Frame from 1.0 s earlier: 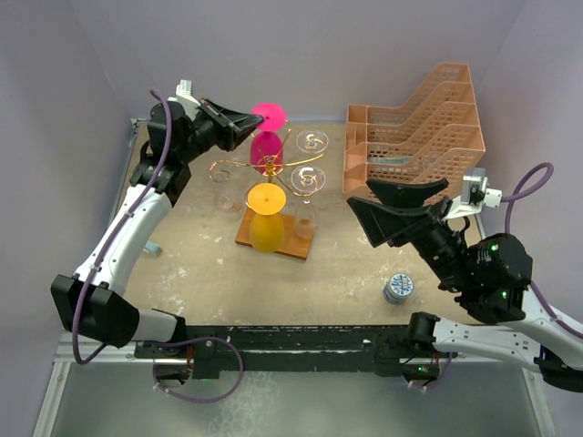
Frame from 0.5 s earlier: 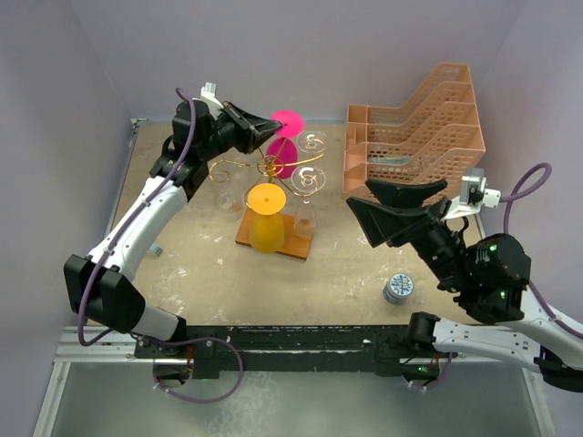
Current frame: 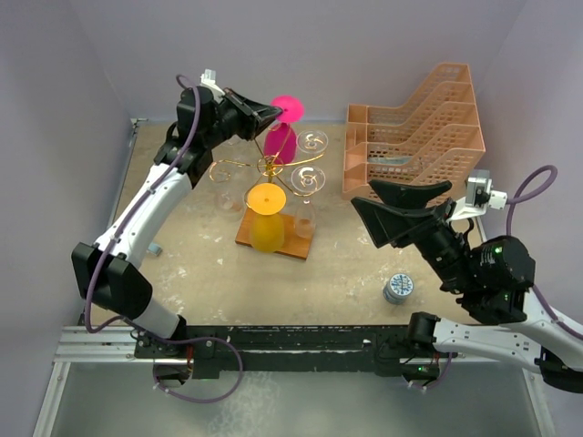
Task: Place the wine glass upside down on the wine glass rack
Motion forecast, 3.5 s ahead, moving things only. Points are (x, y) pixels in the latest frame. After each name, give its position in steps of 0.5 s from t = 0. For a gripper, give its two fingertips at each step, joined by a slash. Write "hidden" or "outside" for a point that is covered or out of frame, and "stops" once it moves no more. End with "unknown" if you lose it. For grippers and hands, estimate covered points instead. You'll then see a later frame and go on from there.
pink wine glass: (282, 131) (268, 137) (269, 142) (273, 145) stops
robot's left gripper: (280, 111)/(280, 111) (270, 116)/(270, 116) (263, 120)/(264, 118) (254, 124)/(256, 121) (229, 112)/(238, 105) (153, 185)/(169, 180) (118, 215)/(139, 207) (78, 218)/(102, 207)
robot's right gripper: (351, 196)/(367, 180) (352, 196)/(368, 179) (348, 195)/(365, 179) (346, 194)/(363, 179) (346, 193)/(362, 180) (324, 197)/(345, 193) (396, 188)/(413, 191) (444, 179)/(454, 187)

